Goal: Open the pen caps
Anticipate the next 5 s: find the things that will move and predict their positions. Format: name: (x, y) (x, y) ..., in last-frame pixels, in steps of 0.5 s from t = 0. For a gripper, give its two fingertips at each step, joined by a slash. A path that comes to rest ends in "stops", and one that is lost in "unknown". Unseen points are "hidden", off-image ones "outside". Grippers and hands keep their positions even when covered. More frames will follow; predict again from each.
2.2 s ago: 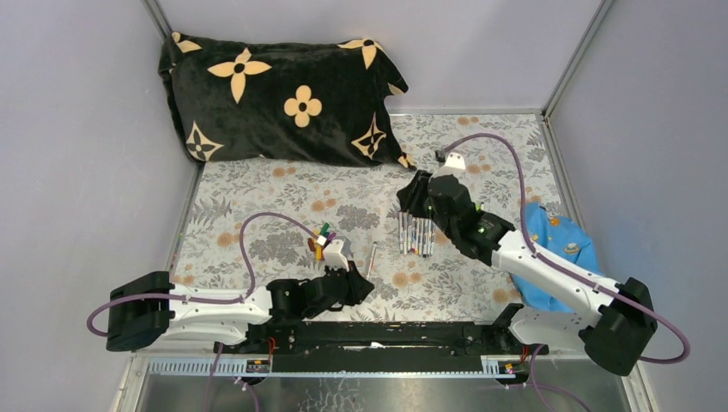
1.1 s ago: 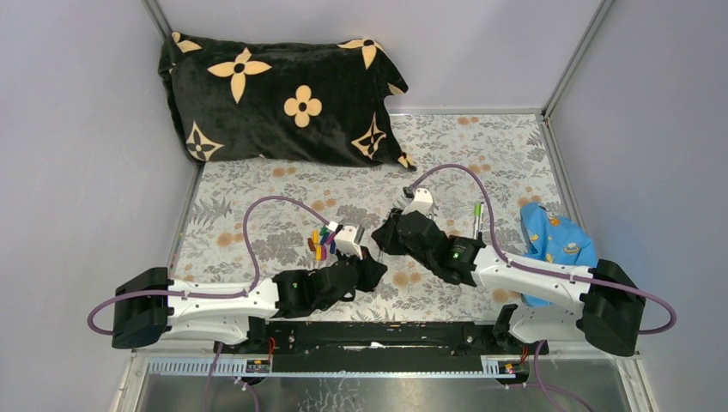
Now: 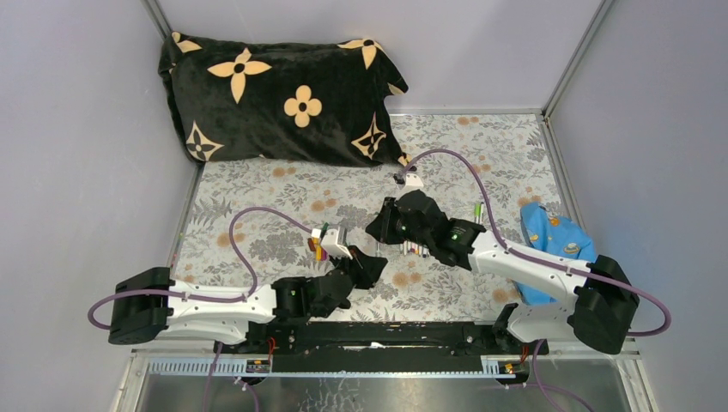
white pen with brown tip: (378, 244) (380, 244) (386, 233) (401, 182) (413, 200) (422, 218) (426, 227) (427, 231) stops
grey-white pen: (429, 234) (429, 234) (429, 234) (429, 234) (429, 234) (429, 234) (429, 234) (429, 234) (430, 237) (435, 238) (444, 237)
grey-white pen: (433, 234) (433, 234) (433, 234) (433, 234) (433, 234) (433, 234) (433, 234) (433, 234) (435, 236) (442, 237) (454, 237)
blue patterned cloth: (554, 255) (557, 260) (558, 265) (553, 257) (553, 256) (557, 264) (560, 269) stops
robot's left gripper: (384, 263)/(385, 263) (386, 264)/(388, 264) (388, 267)/(389, 267) (362, 297)/(363, 298) (350, 263)/(352, 263) (334, 248)/(335, 247) (332, 244)/(336, 243) (331, 245)/(339, 244) (332, 238)/(342, 236) (333, 234)/(343, 232) (338, 235)/(357, 232)
robot's right gripper: (370, 225)/(371, 225) (375, 228)/(377, 227) (378, 229)/(379, 229) (402, 148)/(403, 148) (410, 175)/(412, 175) (419, 200)/(420, 200) (421, 212)/(423, 212) (423, 216)/(424, 216) (423, 220)/(426, 221) (422, 222)/(428, 222) (456, 209)/(465, 211)

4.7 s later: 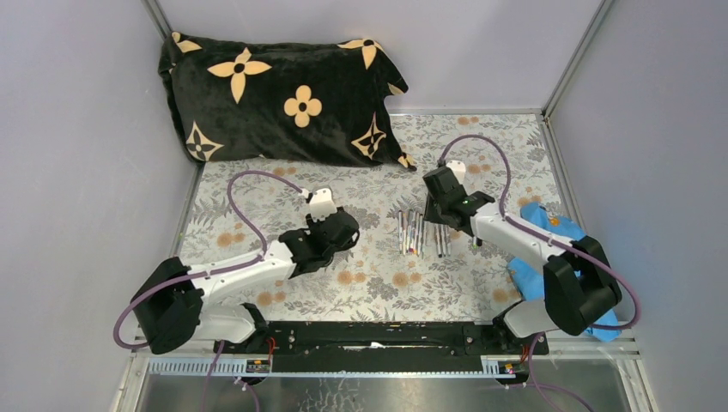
white pen with lime green tip: (475, 229) (475, 230) (473, 233) (472, 232) (471, 232) (470, 232) (470, 232) (468, 231) (452, 227) (418, 244) (403, 253)
lime green pen cap: hidden hidden hidden hidden hidden hidden hidden hidden (454, 208) (413, 224) (398, 234)
grey-white pen: (438, 238) (447, 237) (455, 237) (458, 235) (457, 235) (457, 234) (456, 233) (454, 232) (454, 232) hidden hidden
grey-white pen: (446, 237) (457, 237) (462, 237) (464, 236) (464, 235) (463, 235) (463, 234) (461, 233) (461, 233) hidden hidden
robot's left gripper: (332, 234)/(346, 231) (344, 234)/(363, 232) (346, 235)/(365, 233) (346, 236)/(365, 234) (347, 237)/(366, 235) (347, 237)/(365, 236) (347, 237)/(366, 235) (346, 237)/(365, 235) (347, 232)/(369, 229) (364, 238)/(385, 230) (379, 237)/(398, 226)
robot's right gripper: (429, 213)/(436, 214) (465, 213)/(473, 216) (472, 224)/(480, 227) (470, 227)/(478, 230) (471, 222)/(479, 225) (472, 229)/(480, 232) (472, 230)/(476, 232) (473, 234)/(474, 235) (449, 232)/(449, 233) (416, 251)/(416, 251) (399, 268)/(400, 268)

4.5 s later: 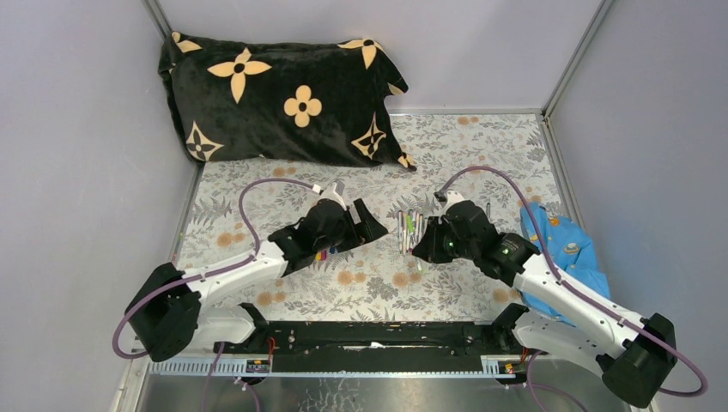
white pen with lime green tip: (416, 245) (403, 254) (393, 261) (393, 262) (392, 263) (390, 267) (389, 273) (409, 256) (430, 239) (433, 234) (433, 231)
lime green pen cap: (411, 225) (397, 234) (387, 241) (388, 242) (385, 242) (375, 231) (358, 214) hidden hidden hidden (318, 241)
robot's left gripper: (365, 238)/(386, 230) (380, 237)/(398, 226) (388, 235)/(398, 228) (391, 234)/(392, 234) (391, 234)/(391, 234) (382, 229)/(382, 229) (362, 208)/(362, 208) (349, 196)/(349, 196) (329, 229)/(329, 229) (317, 238)/(327, 235) (315, 234)/(329, 229)
robot's right gripper: (415, 252)/(415, 252) (399, 268)/(399, 268) (393, 266)/(393, 266) (393, 265)/(393, 264) (391, 264)/(393, 263) (384, 260)/(384, 260) (380, 267)/(380, 267) (402, 264)/(402, 264) (438, 238)/(438, 238) (441, 231)/(441, 231) (429, 234)/(435, 234)

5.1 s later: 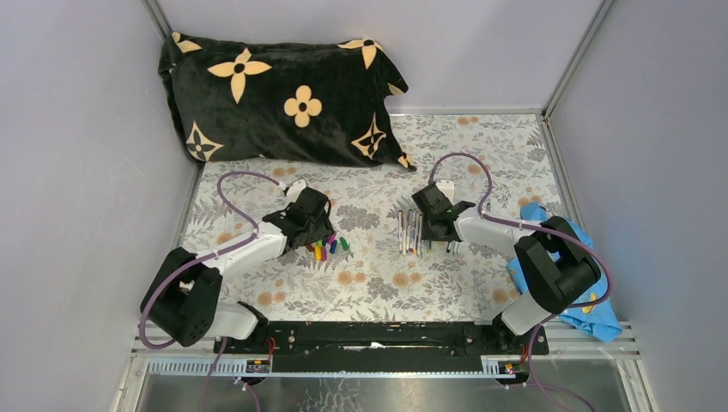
white pen with black tip: (487, 224) (487, 224) (486, 225) (480, 225) (473, 225) (473, 225) (472, 225) (474, 230) (451, 231) (402, 236) (382, 229)
black pen cap: hidden (487, 240) (487, 240) (483, 239) (475, 240) (475, 240) (471, 239) (471, 243) (449, 245) (403, 251) (382, 243)
robot's left gripper: (315, 234)/(329, 228) (317, 230)/(333, 224) (328, 226)/(344, 219) (332, 225)/(347, 218) (335, 226)/(350, 220) (338, 227)/(353, 221) (339, 227)/(354, 221) (342, 231)/(357, 225) (363, 229)/(378, 226) (380, 240)/(391, 242) (382, 247)/(392, 248)
robot's right gripper: (429, 234)/(436, 234) (443, 216)/(453, 218) (485, 217)/(495, 221) (489, 215)/(499, 218) (482, 209)/(493, 212) (470, 203)/(481, 206) (471, 208)/(478, 209) (478, 213)/(478, 213) (457, 198)/(457, 198) (397, 212)/(397, 212) (380, 203)/(380, 203)

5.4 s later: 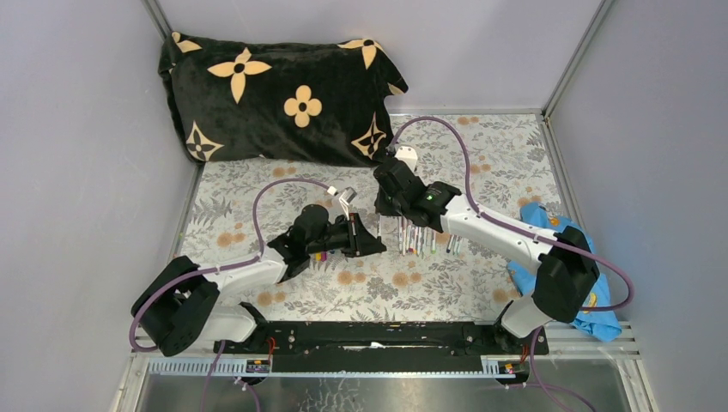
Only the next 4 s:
white pen with black tip: (379, 228) (375, 231) (373, 229) (374, 196) (386, 183) (415, 228) stops
black pen cap: (379, 242) (375, 244) (373, 239) hidden hidden hidden hidden hidden (340, 257)
robot's left gripper: (386, 247)/(387, 247) (383, 248)/(383, 248) (381, 242)/(381, 242) (373, 246)/(373, 246) (353, 256)/(353, 256) (333, 255)/(345, 252) (323, 251)/(349, 244) (318, 231)/(346, 222) (266, 212)/(297, 200)
robot's right gripper: (378, 203)/(378, 203) (371, 211)/(375, 211) (370, 215)/(371, 215) (366, 194)/(367, 194) (388, 168)/(389, 168) (426, 217)/(427, 217) (425, 226)/(436, 226) (421, 213)/(439, 213) (438, 208)/(465, 211)

